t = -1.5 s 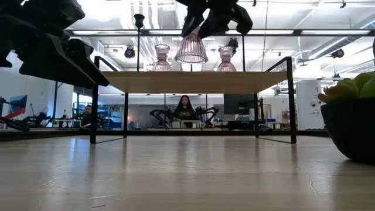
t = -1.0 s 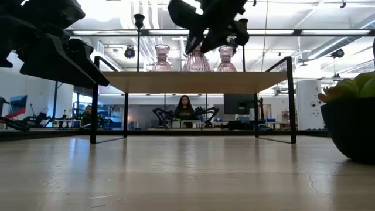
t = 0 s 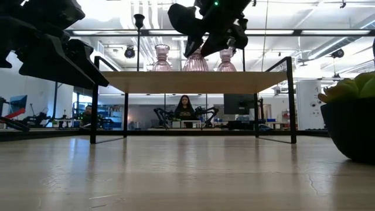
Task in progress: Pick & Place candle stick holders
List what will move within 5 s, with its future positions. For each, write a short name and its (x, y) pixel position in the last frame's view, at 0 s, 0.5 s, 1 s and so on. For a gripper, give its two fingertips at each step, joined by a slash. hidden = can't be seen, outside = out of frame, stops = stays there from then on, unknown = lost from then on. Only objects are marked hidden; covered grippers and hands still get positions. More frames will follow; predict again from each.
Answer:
robot's right gripper: (187, 56)/(197, 58) (184, 57)/(199, 60) (180, 54)/(200, 57) (177, 38)/(195, 40) outside outside (325, 3)/(325, 3) (324, 8)/(324, 8) (315, 19)/(315, 19) (305, 23)/(305, 23) (306, 44)/(306, 44)

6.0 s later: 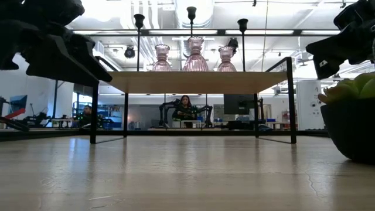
robot's left gripper: (108, 78)/(96, 83) (100, 42)/(76, 35) (91, 10)/(70, 0) (96, 33)/(85, 27) (92, 51)/(80, 47) (91, 51)/(76, 47) stops

